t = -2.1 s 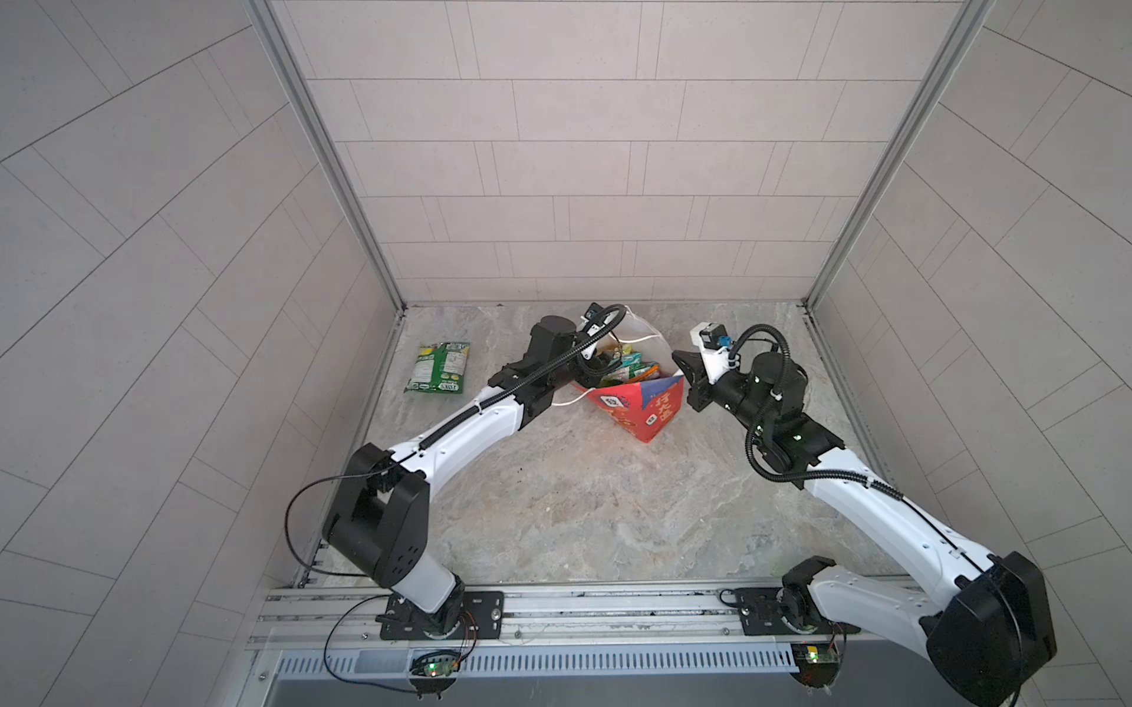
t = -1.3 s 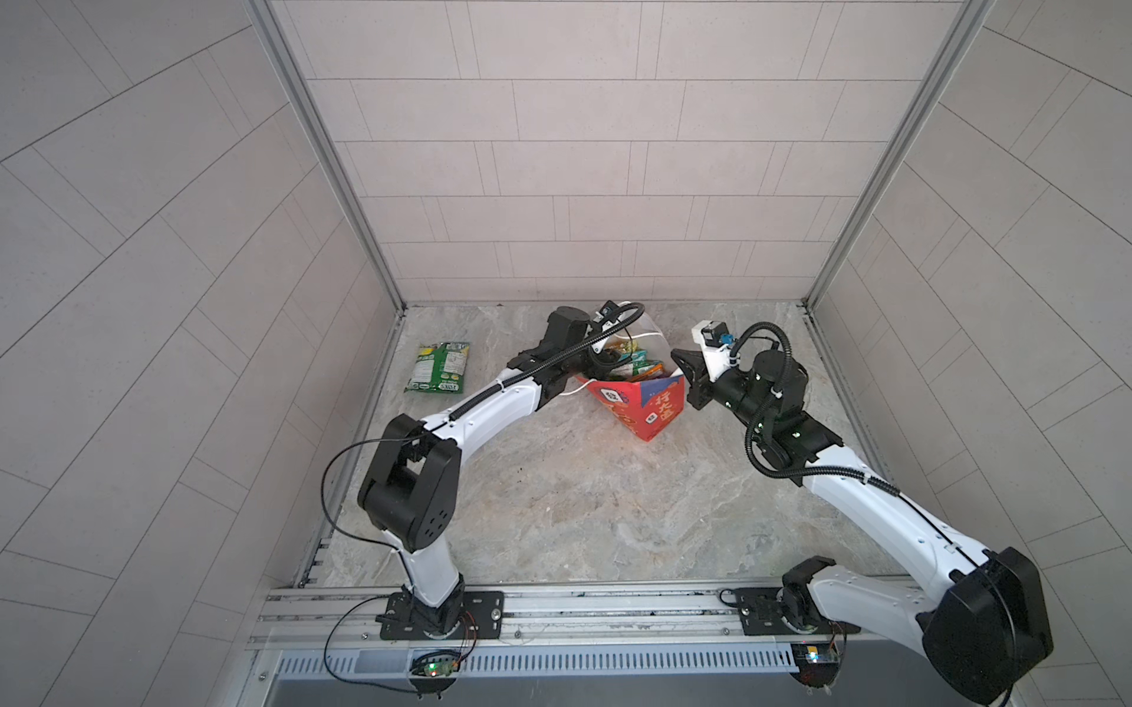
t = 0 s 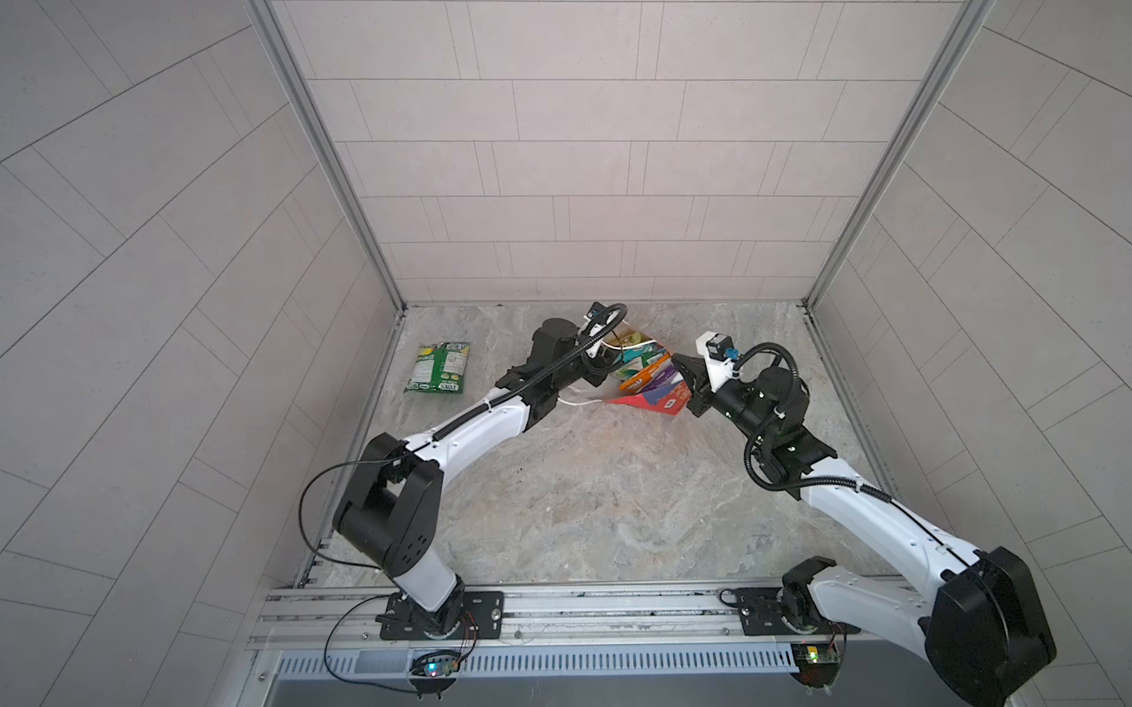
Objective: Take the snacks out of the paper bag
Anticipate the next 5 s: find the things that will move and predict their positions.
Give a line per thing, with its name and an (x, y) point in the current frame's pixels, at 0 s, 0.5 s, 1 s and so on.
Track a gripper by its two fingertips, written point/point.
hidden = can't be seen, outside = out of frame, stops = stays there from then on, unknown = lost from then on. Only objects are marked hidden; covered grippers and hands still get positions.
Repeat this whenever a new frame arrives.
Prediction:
red paper bag: (647, 371) (649, 371) (648, 371) (639, 381) (630, 385) (621, 388) (612, 389) (612, 387) (612, 386) (620, 376) (647, 342)
purple snack packet: (660, 380) (662, 380) (663, 379) hidden hidden hidden hidden hidden hidden hidden (677, 357)
yellow snack packet: (631, 345) (633, 345) (635, 343) (619, 363) hidden hidden (587, 369) (590, 368) (592, 366) (602, 358) (623, 332)
teal snack packet: (637, 361) (637, 359) (638, 357) (627, 367) (621, 370) (613, 372) (600, 373) (600, 372) (600, 371) (609, 363) (635, 341)
orange snack packet: (646, 373) (647, 373) (649, 371) (645, 375) (640, 377) (637, 378) hidden hidden hidden hidden (658, 350)
left gripper: (621, 353)/(624, 364) (626, 355)/(630, 366) (628, 357)/(631, 367) (618, 361)/(619, 376) (615, 361)/(611, 376) (612, 352)/(609, 366) (605, 327)/(615, 341) (593, 329)/(605, 344) (581, 332)/(595, 348) (575, 331)/(589, 347) (568, 332)/(584, 346)
right gripper: (672, 355)/(676, 361) (672, 355)/(676, 361) (672, 355)/(676, 361) (676, 350)/(680, 355) (674, 349)/(677, 354) (673, 336)/(681, 349) (679, 295)/(702, 329) (662, 312)/(682, 338) (645, 329)/(662, 348) (655, 321)/(663, 329) (661, 302)/(667, 307)

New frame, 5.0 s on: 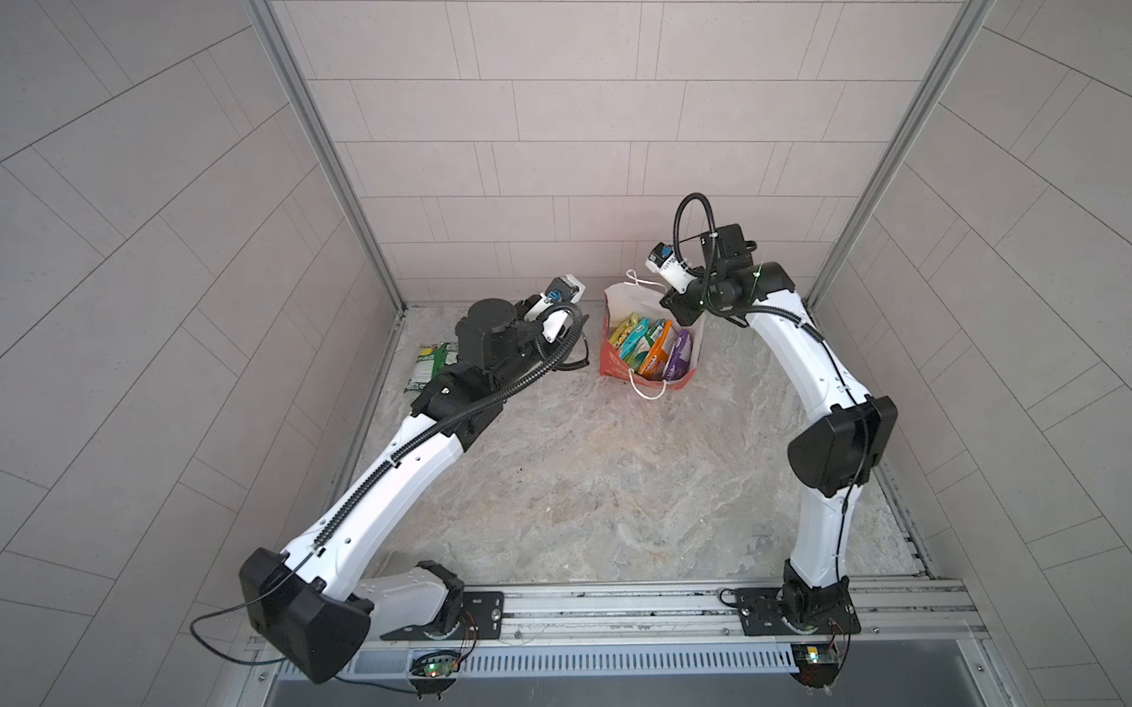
red paper bag: (649, 339) (642, 394) (642, 397) (642, 398) (642, 393) (642, 392) (642, 392) (640, 392) (639, 392) (640, 391) (647, 388)
purple snack packet: (677, 357) (670, 398) (668, 404) (667, 408) (670, 404) (670, 403) (671, 401) (672, 397) (669, 395) (665, 389) (651, 375)
yellow snack packet: (624, 331) (614, 371) (616, 370) (618, 370) stops
teal snack packet: (637, 339) (624, 380) (628, 382) (632, 382) (636, 377) (632, 376) (635, 376) (634, 376) (630, 376) (630, 376) hidden
orange snack packet: (658, 350) (653, 385) (653, 387) (653, 388) (656, 384) (656, 384) hidden hidden hidden hidden hidden
left gripper: (568, 332)/(584, 346) (570, 364)/(587, 371) (611, 377)/(629, 387) (645, 389)/(662, 401) (649, 398)/(666, 409) (656, 397)/(675, 408) (662, 388)/(680, 397) (665, 386)/(680, 394) (665, 387)/(676, 393) (662, 387)/(668, 391) (642, 382)/(647, 386)
right gripper: (662, 300)/(667, 306) (667, 350)/(670, 355) (668, 357)/(671, 362) (668, 360)/(672, 365) (665, 348)/(669, 353) stops

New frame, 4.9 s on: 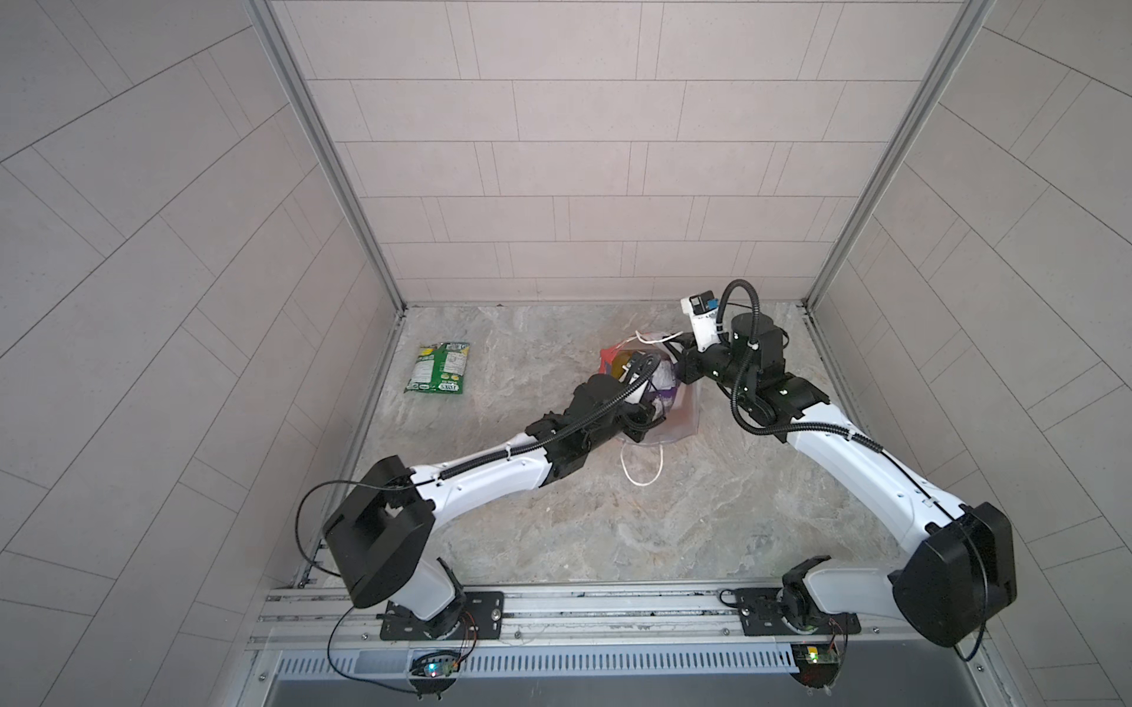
purple snack packet: (662, 380) (621, 362) (528, 324) (512, 351) hidden hidden hidden hidden hidden hidden (497, 368)
left gripper: (654, 385)/(660, 389) (607, 375)/(612, 378) (525, 344)/(530, 345) (521, 356)/(527, 358) (523, 361)/(528, 362) (522, 366)/(527, 368) (517, 363)/(530, 365) (513, 362)/(527, 364) (532, 365)/(548, 369) (568, 370)/(585, 377) (603, 375)/(622, 386)

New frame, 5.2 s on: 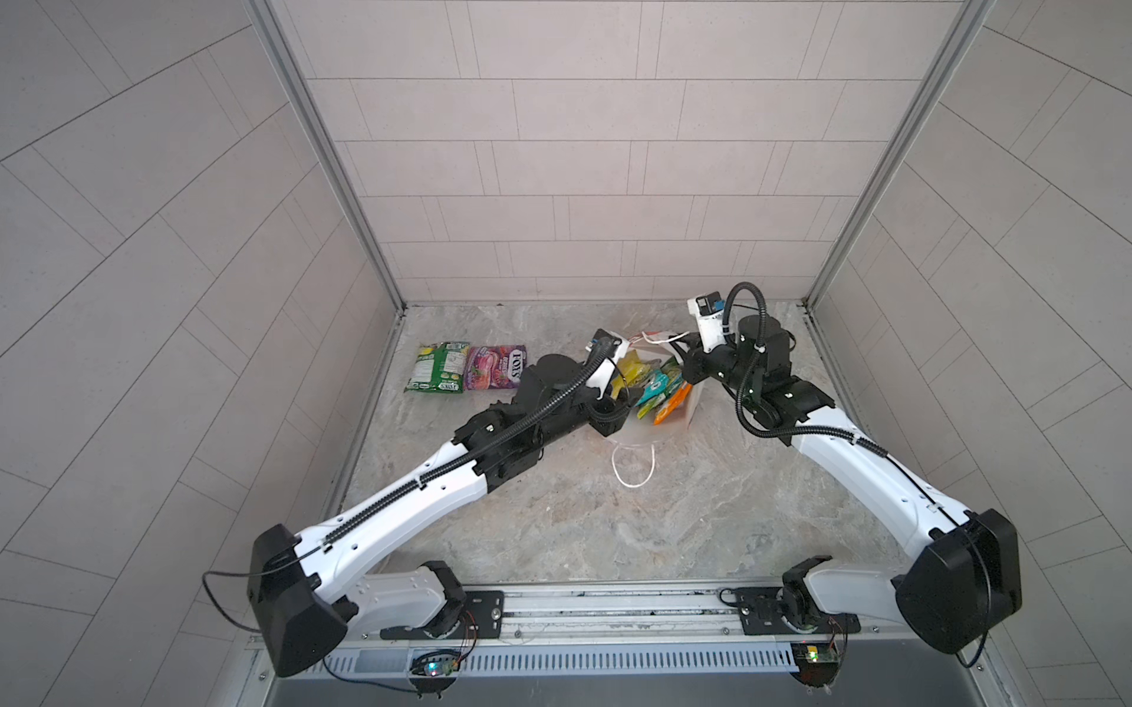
left gripper: (617, 376)/(637, 389) (640, 379)/(656, 394) (644, 365)/(657, 383) (647, 362)/(660, 380) (643, 372)/(658, 388) (649, 364)/(662, 380) (658, 361)/(667, 373) (654, 364)/(660, 369) (644, 363)/(649, 368) (634, 361)/(639, 366) (617, 360)/(622, 365)

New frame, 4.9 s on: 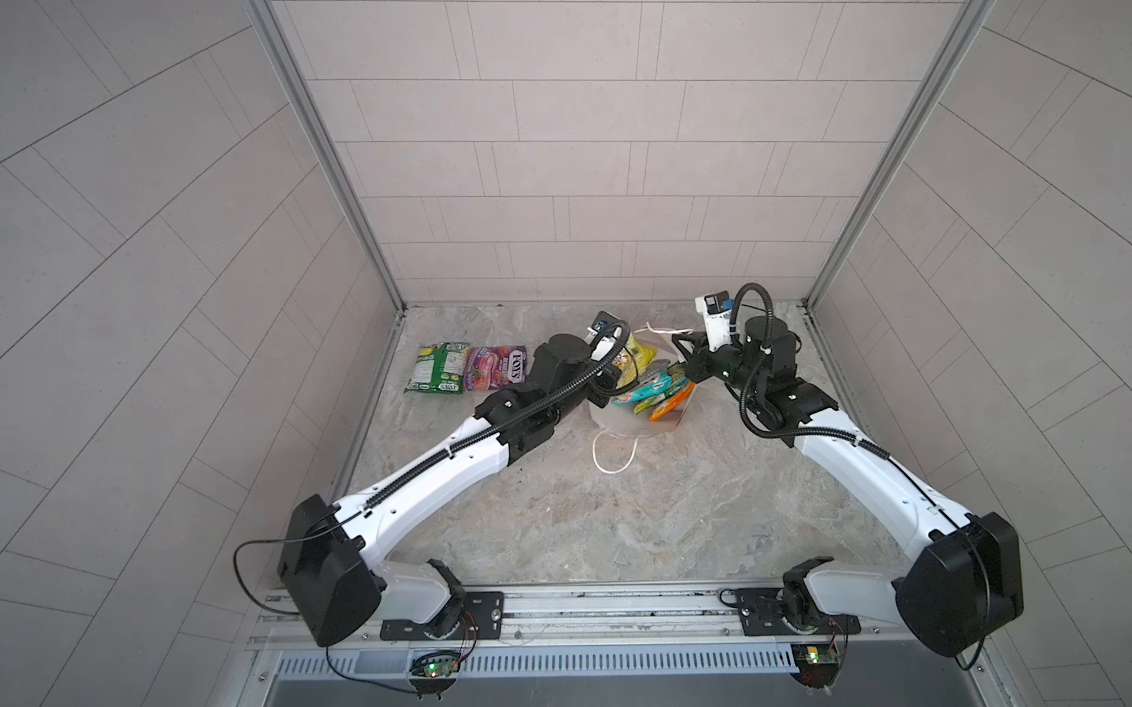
yellow snack packet: (633, 361) (628, 355) (598, 336) (546, 316) (555, 344) (562, 362) stops
left gripper: (619, 361)/(624, 366) (608, 357)/(614, 362) (575, 341)/(580, 346) (537, 324)/(544, 328) (553, 333)/(558, 336) (561, 350)/(566, 353) (546, 357)/(552, 361) (538, 359)/(543, 363) (533, 361)/(540, 364) (527, 364)/(543, 364) (518, 357)/(538, 357)

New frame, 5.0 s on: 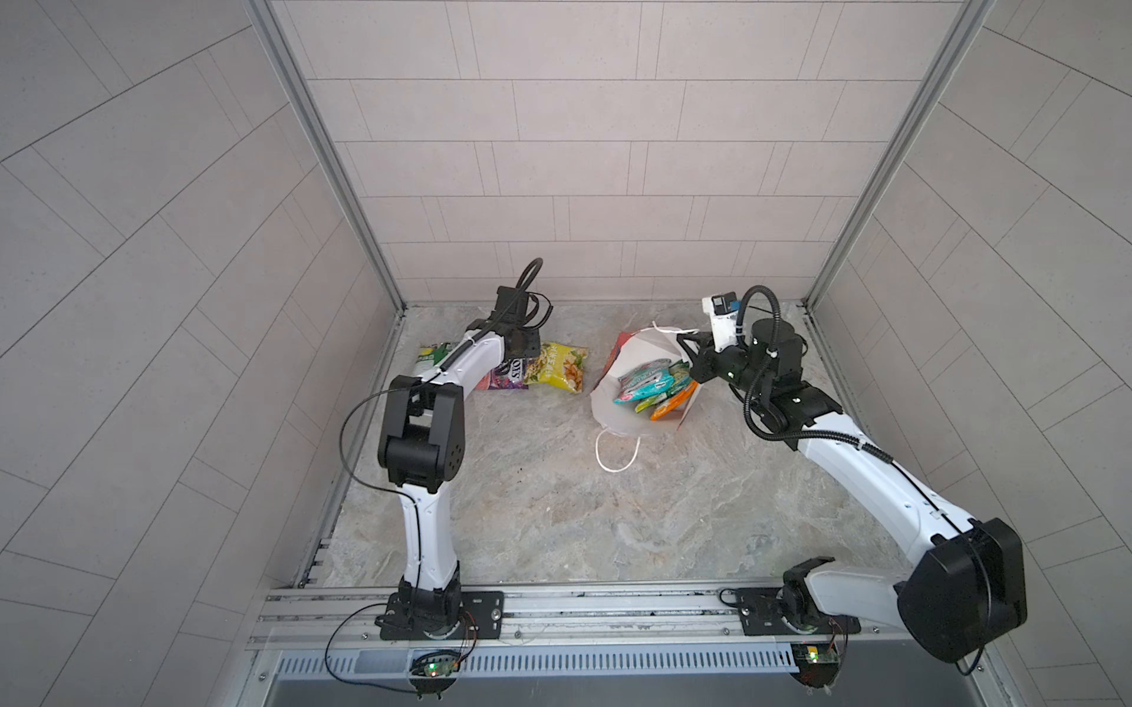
red paper bag: (644, 382) (644, 380) (642, 373) (640, 379) (642, 395) (644, 409) stops
teal snack packet: (647, 384) (649, 382) (647, 380) (647, 383) (646, 395) (646, 405) stops
orange snack packet: (674, 401) (674, 399) (670, 398) (672, 401) (673, 410) (674, 419) (672, 422) stops
left gripper: (518, 357)/(538, 357) (504, 346)/(527, 346) (508, 373)/(529, 373) (517, 393)/(540, 393) (538, 399)/(562, 403) (563, 402)/(587, 412) (595, 409)/(615, 421) (627, 415)/(642, 431) (648, 417)/(660, 435) (653, 414)/(665, 432) (658, 410)/(669, 428)
right gripper: (676, 334)/(679, 339) (676, 332)/(679, 338) (672, 329)/(676, 334) (677, 340)/(680, 345) (672, 352)/(675, 357) (666, 363)/(670, 368) (664, 367)/(667, 372) stops

